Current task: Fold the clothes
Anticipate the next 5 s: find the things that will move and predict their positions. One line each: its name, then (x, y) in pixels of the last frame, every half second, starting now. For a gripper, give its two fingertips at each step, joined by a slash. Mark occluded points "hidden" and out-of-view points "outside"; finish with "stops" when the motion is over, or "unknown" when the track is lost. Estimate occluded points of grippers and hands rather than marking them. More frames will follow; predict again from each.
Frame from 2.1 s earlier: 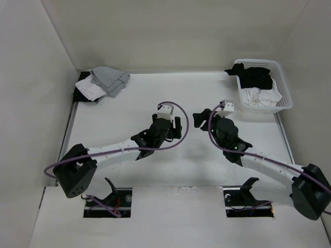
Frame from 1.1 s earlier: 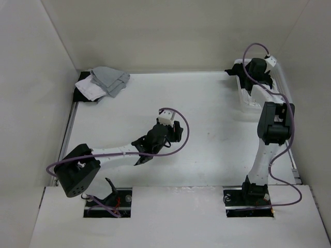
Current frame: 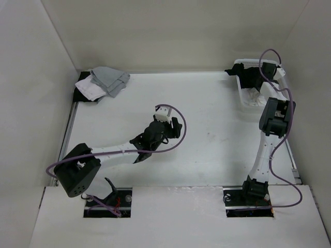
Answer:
black tank top: (253, 77) (253, 75) (250, 70) (210, 103) (184, 117) (184, 117) (184, 117) (181, 118) (181, 122) (183, 125) (185, 124)
robot's left gripper: (171, 122)/(181, 124) (171, 121)/(181, 124) (162, 112)/(173, 113) (146, 106)/(157, 105) (147, 127)/(158, 126) (153, 134)/(163, 133) (157, 133)/(165, 132) (159, 125)/(161, 125) (145, 134)/(155, 133) (191, 149)/(197, 153) (199, 152)/(205, 156)
robot's right gripper: (255, 82)/(257, 85) (259, 79)/(259, 79) (258, 34)/(258, 34) (205, 78)/(205, 78) (189, 97)/(192, 98) (192, 147)/(198, 148) (183, 152)/(187, 153) (198, 146)/(198, 146) (211, 153)/(211, 153) (212, 155)/(212, 155) (226, 147)/(226, 147)

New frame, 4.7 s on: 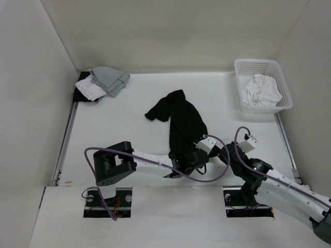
robot's left gripper: (200, 151)/(205, 155) (199, 152)/(206, 155) (203, 151)/(211, 153) (204, 149)/(211, 151) (206, 146)/(209, 147) (176, 148)/(177, 148) (154, 140)/(156, 140) (195, 151)/(201, 153) (200, 159)/(205, 160) (195, 161)/(200, 162) (196, 159)/(201, 160)
robot's right gripper: (220, 150)/(220, 150) (221, 149)/(221, 149) (218, 150)/(218, 150) (216, 151)/(216, 151) (215, 152)/(215, 152) (215, 150)/(215, 150) (210, 150)/(210, 150) (212, 151)/(212, 151) stops

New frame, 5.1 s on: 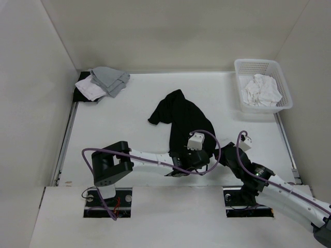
black tank top: (186, 126) (186, 126) (185, 123) (184, 121) (182, 115) (173, 72) (172, 61) (169, 101) (169, 133) (170, 122) (172, 109)
robot's left gripper: (196, 158)/(200, 159) (197, 161)/(201, 162) (188, 142)/(190, 142) (98, 82)/(99, 81) (116, 63)/(118, 62) (113, 44)/(114, 43) (103, 29)/(105, 27) (126, 111)/(128, 111) (122, 138)/(124, 137) (125, 92)/(127, 91) (135, 76)/(139, 74)
robot's right gripper: (213, 150)/(213, 150) (213, 150)/(213, 150) (214, 148)/(214, 148) (270, 93)/(270, 93) (254, 56)/(254, 56) (217, 32)/(217, 32) (236, 5)/(236, 5) (213, 123)/(213, 123) (207, 160)/(207, 160) (217, 107)/(217, 107) (212, 82)/(213, 83)

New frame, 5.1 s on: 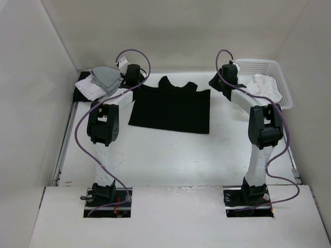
black tank top: (172, 107) (172, 107) (172, 107) (172, 107) (170, 110) (167, 128) (165, 151) (169, 136) (168, 130) (168, 137) (168, 139)
robot's left gripper: (134, 78)/(139, 75) (134, 112)/(141, 108) (126, 131)/(132, 126) (129, 125)/(133, 121) (130, 123)/(131, 122) (105, 102)/(106, 101) (119, 108)/(120, 107) (128, 109)/(129, 108) (124, 113)/(125, 112) (124, 139)/(125, 138) (117, 144)/(124, 137)
robot's right gripper: (210, 82)/(213, 84) (202, 121)/(204, 122) (208, 130)/(213, 133) (207, 130)/(211, 133) (207, 129)/(207, 129) (223, 119)/(223, 119) (219, 118)/(219, 118) (207, 106)/(207, 106) (214, 115)/(214, 115) (211, 144)/(211, 144) (207, 141)/(216, 146)

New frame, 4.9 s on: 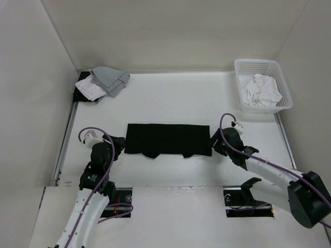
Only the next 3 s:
robot's left gripper: (117, 145)/(123, 138) (135, 135)/(142, 130) (137, 128)/(144, 124) (128, 123)/(135, 119) (121, 125)/(130, 120) (120, 131)/(130, 124) (117, 136)/(127, 128)
robot's right gripper: (208, 141)/(216, 146) (202, 138)/(204, 140) (209, 129)/(209, 129) (164, 130)/(165, 130) (151, 141)/(158, 139) (216, 129)/(226, 134) (215, 130)/(226, 137)

